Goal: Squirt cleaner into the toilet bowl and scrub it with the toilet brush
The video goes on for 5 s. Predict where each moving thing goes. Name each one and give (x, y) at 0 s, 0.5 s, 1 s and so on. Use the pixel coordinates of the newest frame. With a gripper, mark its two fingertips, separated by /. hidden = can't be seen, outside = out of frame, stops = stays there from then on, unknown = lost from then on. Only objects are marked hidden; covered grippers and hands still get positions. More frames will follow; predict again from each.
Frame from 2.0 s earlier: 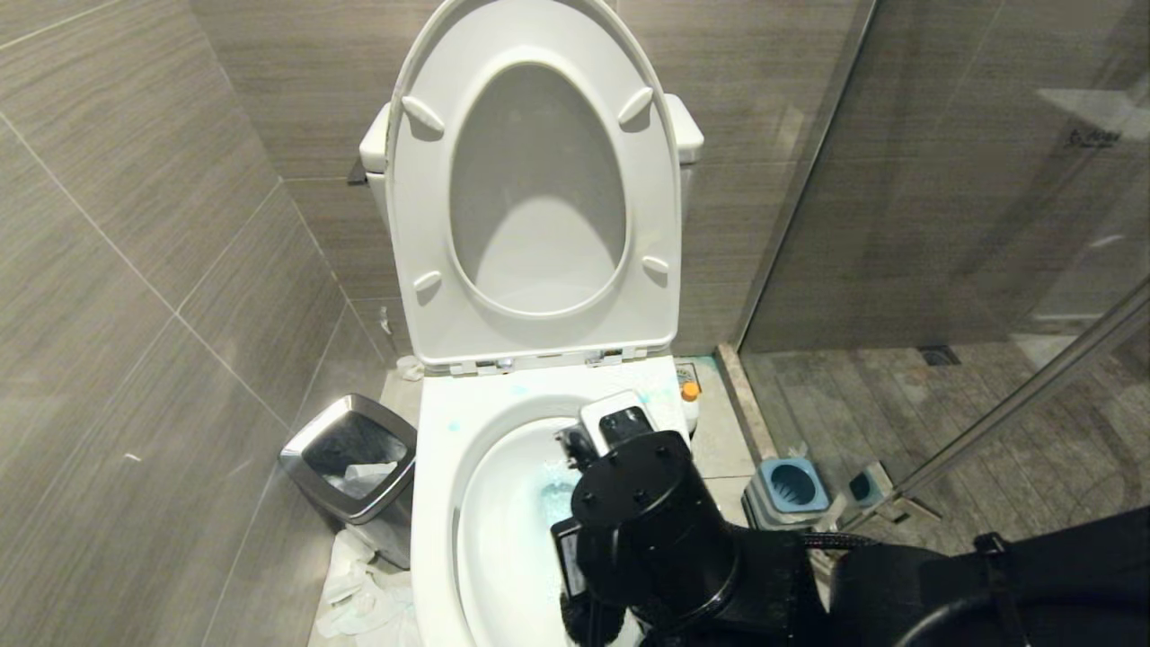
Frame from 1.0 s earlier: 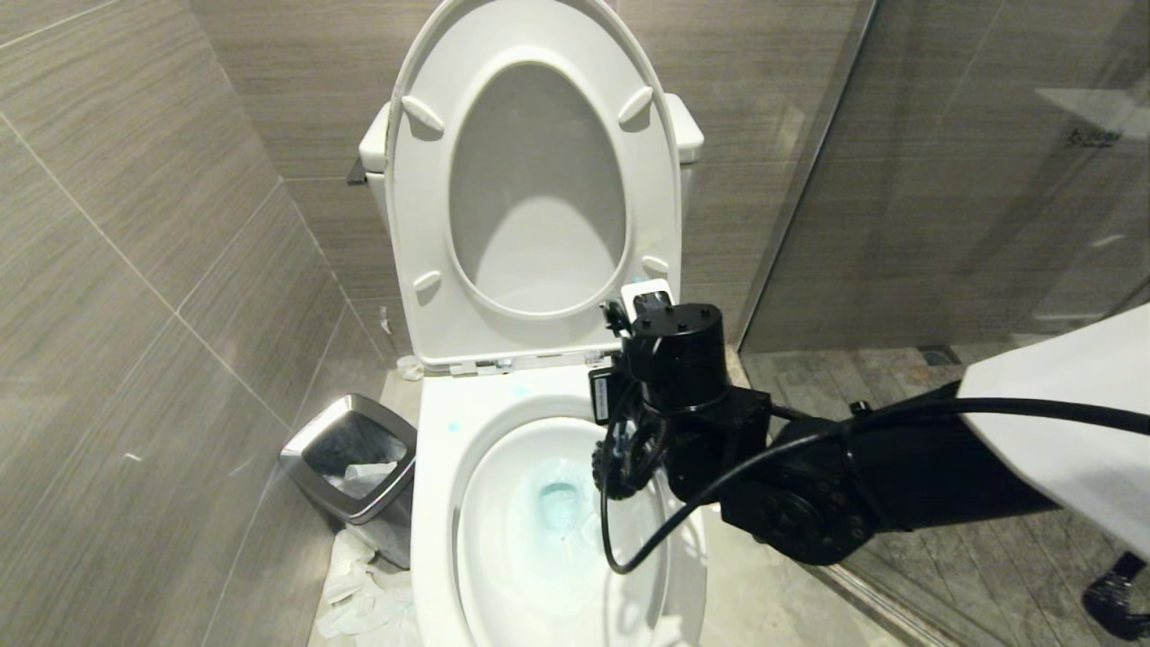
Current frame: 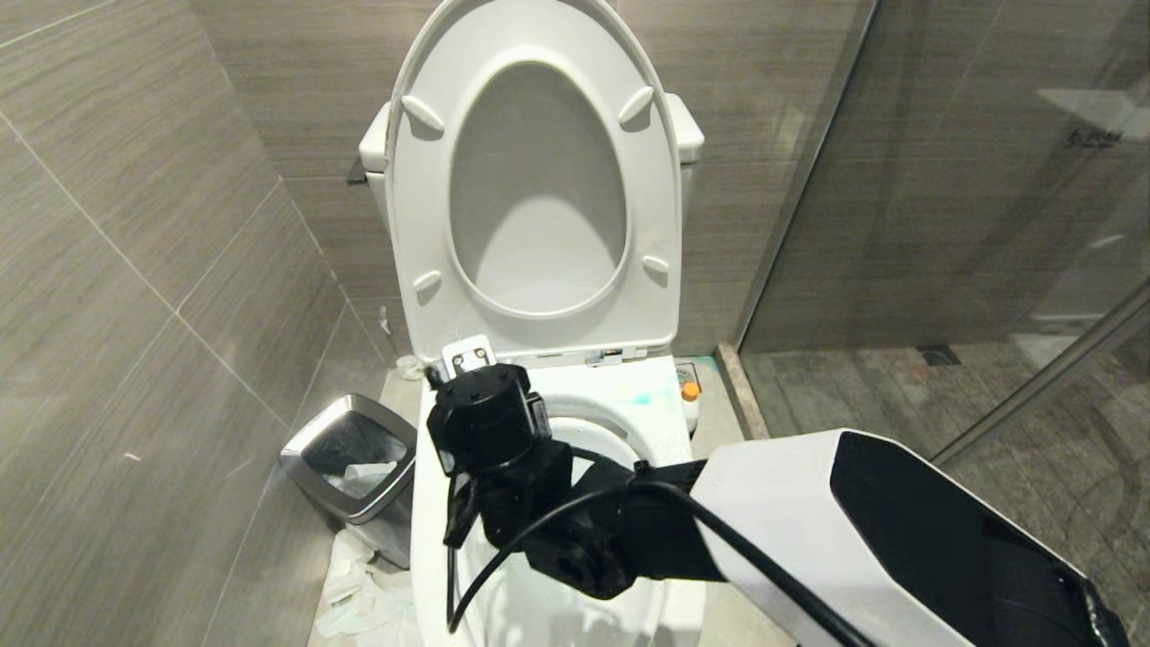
blue toilet brush with black bristles: (476, 464) (466, 551) (564, 589) (640, 513) (620, 413) (548, 431) (511, 447) (527, 462) (530, 457) (528, 450) (520, 486)
robot's right gripper: (477, 397)/(489, 393) (464, 484)/(477, 478) (561, 519)/(576, 514) (653, 452)/(667, 450) (625, 367)/(638, 366) (537, 366)/(549, 363) (508, 390)/(521, 387) (537, 413)/(548, 410) (532, 402)/(544, 399) (530, 390)/(542, 387) (530, 416)/(541, 413)

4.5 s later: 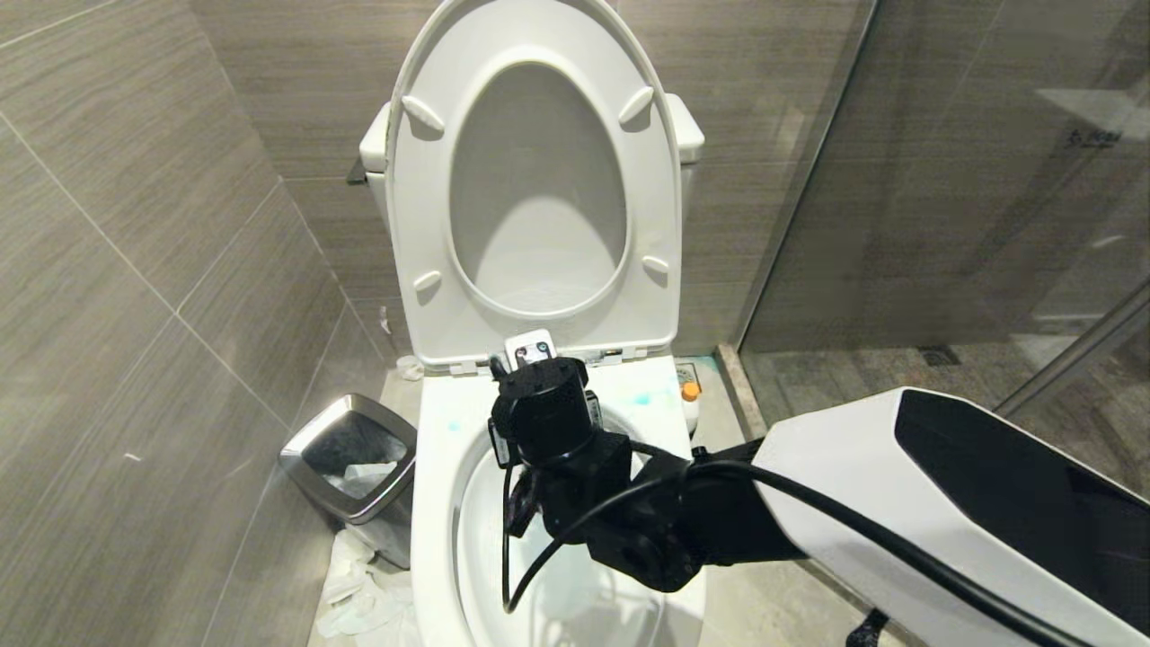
blue toilet brush with black bristles: (528, 449) (520, 489) (507, 527) (480, 508) (498, 458) (526, 445) (561, 467) (543, 536) (509, 539) (522, 458) (557, 439)
robot's right gripper: (530, 393)/(542, 390) (530, 415)/(541, 412) (514, 457)/(527, 451) (474, 439)/(488, 434) (499, 395)/(511, 391) (532, 378)/(544, 375) (575, 406)/(587, 402) (546, 483)/(561, 476) (489, 464)/(505, 458) (521, 383)/(533, 380) (569, 372)/(581, 369)

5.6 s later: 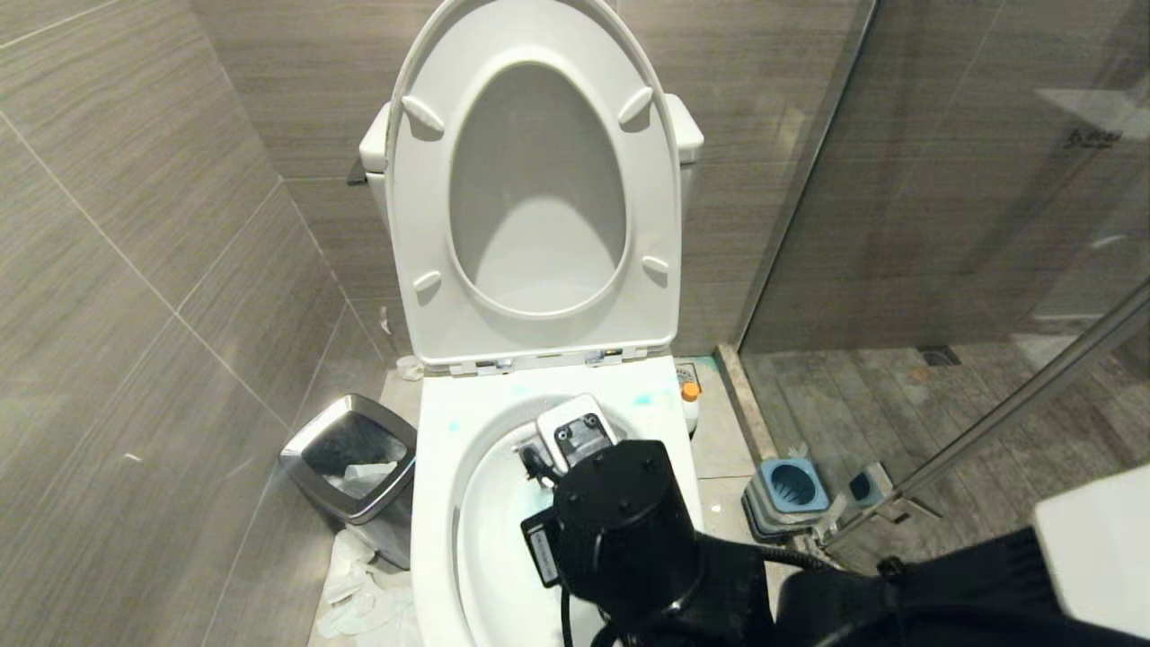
blue toilet brush with black bristles: (555, 541) (516, 512) (526, 461) (532, 459) (535, 416) (626, 350) (802, 295) (839, 351) (842, 397) (836, 427) (823, 438)
robot's right gripper: (560, 467)/(575, 460) (499, 460)/(515, 454) (535, 397)/(548, 394) (540, 422)/(551, 419) (541, 374)/(553, 370) (589, 286)/(605, 281) (806, 221)/(823, 218) (866, 309)/(880, 308) (867, 353)/(880, 353) (860, 372)/(872, 372) (842, 385)/(853, 385)

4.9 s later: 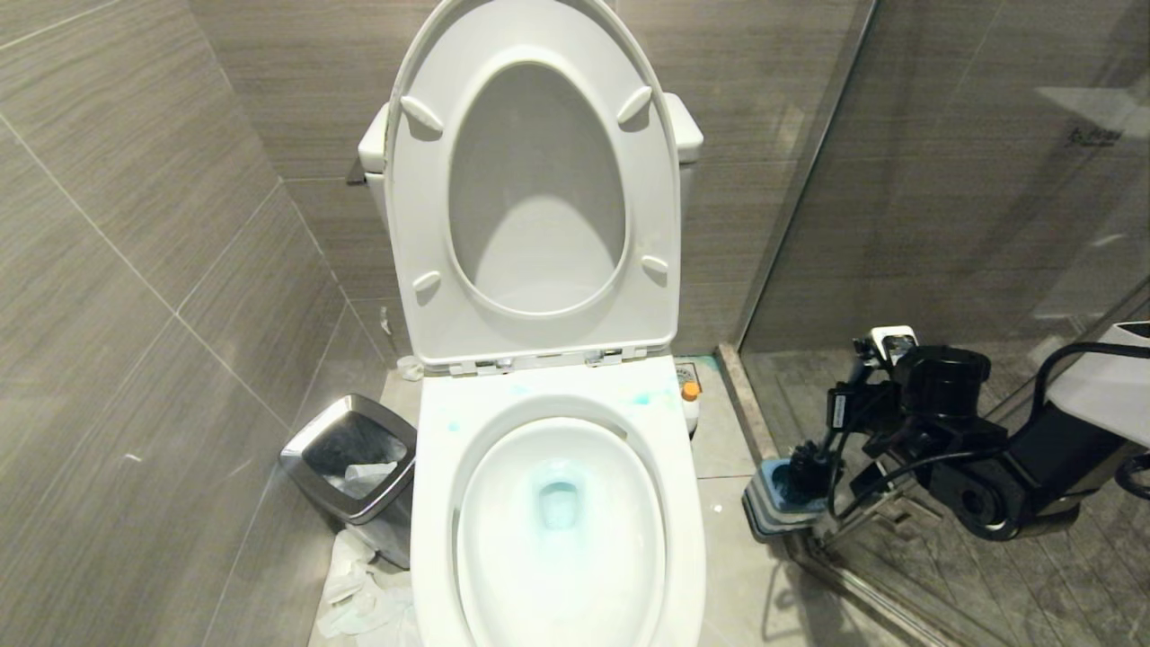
robot's right gripper: (848, 385)/(860, 385) (827, 397)/(837, 397) (823, 423)/(833, 423) (812, 431)/(855, 430) (838, 443)/(908, 439) (903, 407)/(987, 396) (1052, 444)/(1056, 443) outside outside stops

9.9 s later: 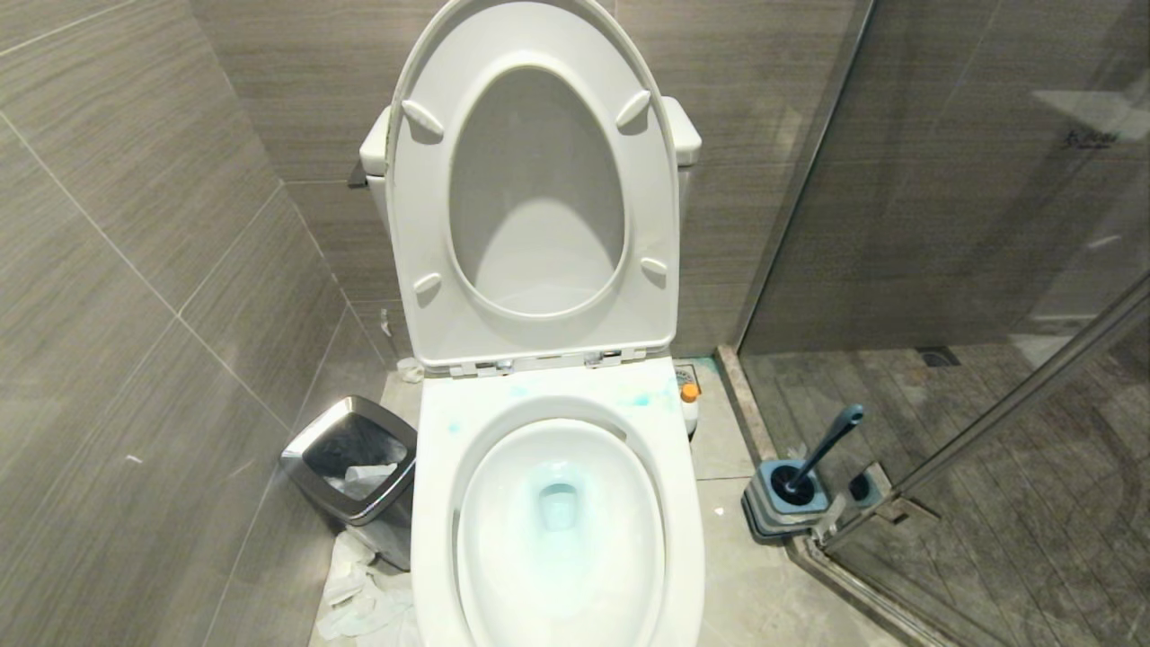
white tissue wad: hidden hidden hidden hidden (194, 108) (226, 93) (256, 91) (256, 93) (241, 86) (267, 89) (294, 112)
robot's left gripper: outside outside outside outside (162, 127)/(165, 127) (240, 91)/(242, 90) (267, 74)/(269, 74) (260, 82)/(262, 82) (243, 73)/(246, 72) (272, 76)/(274, 76) (300, 103)/(302, 102)

